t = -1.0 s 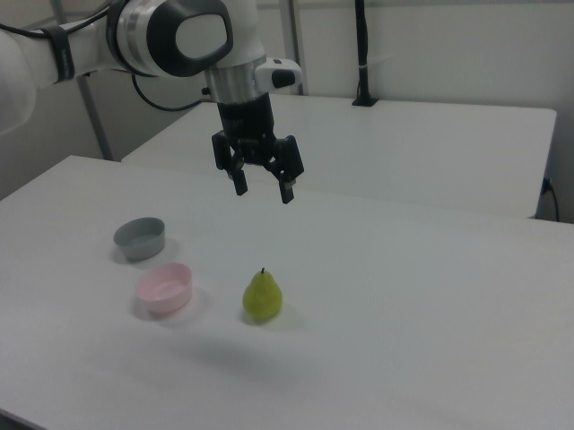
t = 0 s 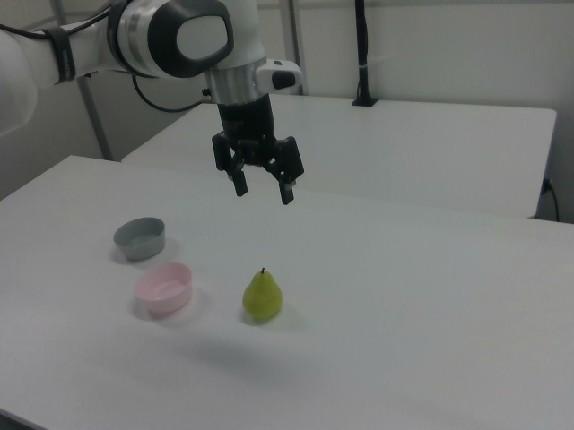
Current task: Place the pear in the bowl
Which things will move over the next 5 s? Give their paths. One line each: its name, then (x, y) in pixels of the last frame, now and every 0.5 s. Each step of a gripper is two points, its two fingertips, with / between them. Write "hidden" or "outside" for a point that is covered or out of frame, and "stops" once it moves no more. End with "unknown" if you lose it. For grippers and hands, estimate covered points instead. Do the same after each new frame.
green pear: (263, 297) (263, 297) (263, 297) (263, 297) (263, 297) (263, 297) (263, 298) (264, 299) (264, 294) (264, 287) (258, 264)
gripper: (288, 201)/(245, 195) (288, 201)/(245, 195) (278, 206)/(236, 200) (277, 213)/(236, 207) (266, 227)/(225, 223) (285, 261)/(246, 257) (292, 280)/(253, 276) (288, 301)/(250, 298) (289, 302)/(253, 299) (282, 301)/(256, 299) (271, 258)/(244, 256)

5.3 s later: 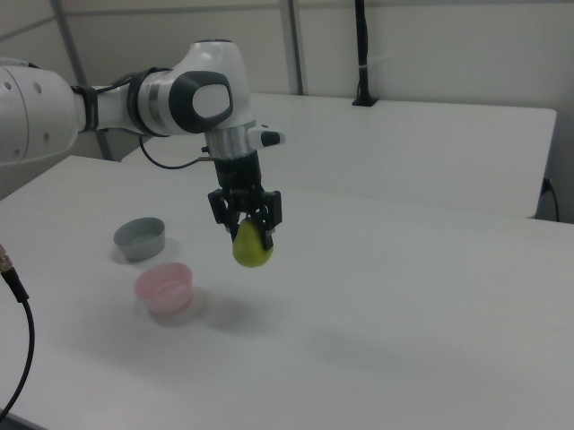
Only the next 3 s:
green pear: (252, 243) (221, 247) (190, 252) (167, 259) (168, 273) stops
gripper: (268, 248)/(241, 246) (195, 236)/(169, 236) (173, 245)/(148, 246) (181, 263)/(156, 264) (183, 274)/(152, 276) (186, 262)/(151, 264) (215, 201)/(179, 200)

